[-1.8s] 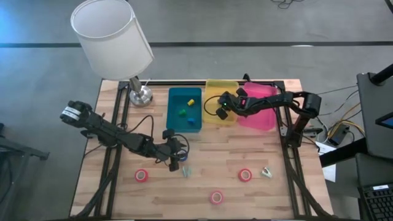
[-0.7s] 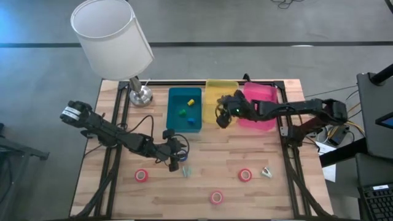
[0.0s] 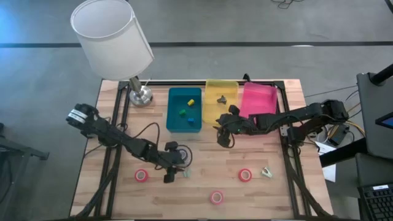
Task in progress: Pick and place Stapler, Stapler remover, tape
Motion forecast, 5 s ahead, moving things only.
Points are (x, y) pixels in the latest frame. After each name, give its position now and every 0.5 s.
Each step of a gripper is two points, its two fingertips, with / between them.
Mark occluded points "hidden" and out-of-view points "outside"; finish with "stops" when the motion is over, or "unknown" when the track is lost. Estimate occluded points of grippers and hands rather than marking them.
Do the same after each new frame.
robot's left gripper: (185, 164)/(184, 170) (186, 164)/(184, 170) (192, 170)/(188, 175) (190, 173)/(184, 175) (195, 170)/(190, 171) (198, 167)/(193, 168) (199, 167)/(194, 168) (198, 167)/(197, 168) (198, 167)/(197, 168) (199, 164)/(197, 166) (197, 162)/(195, 164)

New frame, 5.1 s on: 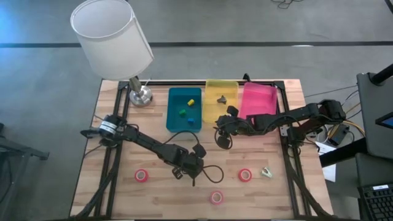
mint green mini stapler: hidden hidden (186, 171) (186, 171) (189, 167) (212, 135) (220, 110) (218, 108) (217, 108) stops
robot's left gripper: (197, 162)/(195, 164) (197, 158)/(195, 161) (197, 157)/(195, 159) (195, 157)/(194, 159) (201, 155)/(200, 156) (214, 128)/(214, 129) (218, 107)/(218, 108) (217, 109)/(218, 110) (215, 107)/(216, 108) stops
robot's right gripper: (214, 127)/(215, 123) (214, 127)/(215, 123) (214, 127)/(215, 123) (214, 127)/(215, 123) (218, 127)/(219, 123) (237, 133)/(238, 130) (242, 135)/(243, 132) stops

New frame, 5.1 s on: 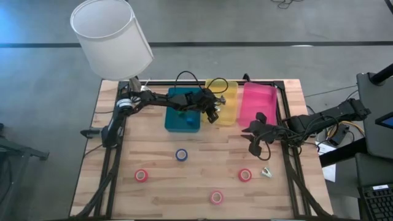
robot's left gripper: (215, 106)/(217, 108) (219, 104)/(220, 107) (211, 124)/(212, 128) (196, 134)/(197, 138) stops
robot's right gripper: (241, 135)/(242, 132) (240, 134)/(240, 131) (233, 138)/(235, 133) (244, 155)/(246, 150) (263, 178)/(266, 173) (265, 178)/(267, 173) (264, 178)/(267, 173) (264, 176)/(266, 172) (264, 175)/(264, 174) (253, 172)/(253, 171) (234, 152)/(234, 150)

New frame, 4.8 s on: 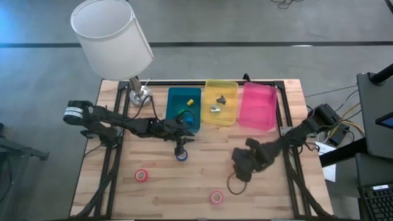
robot's right gripper: (241, 161)/(241, 159) (219, 133)/(219, 131) (217, 108)/(218, 106) (222, 112)/(222, 110) (222, 114)/(223, 112) (220, 113)/(222, 109) (226, 123)/(228, 117) (238, 156)/(240, 149) (246, 173)/(248, 167) (246, 172)/(248, 166) (247, 170)/(248, 169)

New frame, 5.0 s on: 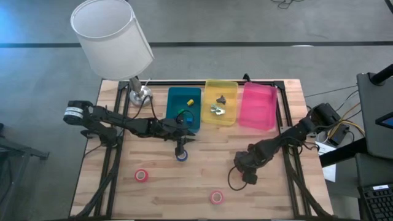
red tape roll: (247, 174) (249, 170) (251, 148) (255, 120) hidden (259, 105) stops
robot's left gripper: (195, 135)/(196, 139) (195, 135)/(196, 138) (196, 135)/(196, 138) (196, 135)/(196, 138) (196, 135)/(196, 138) (196, 135)/(196, 139) (196, 135)/(196, 139) (195, 144)/(195, 148) (183, 159)/(183, 161) stops
robot's right gripper: (247, 170)/(248, 169) (249, 169)/(249, 168) (253, 146)/(253, 144) (256, 111)/(257, 110) (263, 102)/(264, 101) (263, 105)/(264, 104) (261, 103)/(265, 100) (254, 103)/(259, 100) (241, 117)/(244, 112) (232, 130)/(235, 125) (230, 134)/(233, 129)

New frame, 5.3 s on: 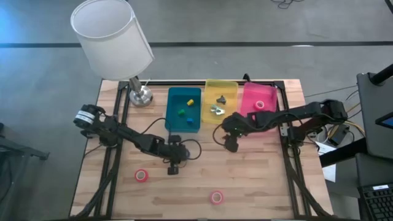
blue tape roll: (182, 155) (190, 158) (198, 162) (206, 165) (208, 164) (210, 164) (215, 163) (226, 152) (243, 117) hidden hidden
robot's left gripper: (185, 158)/(185, 159) (199, 159)/(198, 161) (205, 165)/(205, 166) (207, 167)/(207, 168) (209, 167)/(208, 169) (210, 166)/(209, 168) (210, 159)/(209, 165) (210, 156)/(209, 162) stops
robot's right gripper: (223, 138)/(224, 133) (214, 154)/(212, 147) (213, 160)/(210, 154) (214, 165)/(210, 160) (214, 167)/(210, 162) (213, 167)/(210, 164) (217, 168)/(215, 164) (225, 159)/(224, 154) (244, 115)/(247, 111) (255, 108)/(259, 106) (254, 106)/(257, 103)

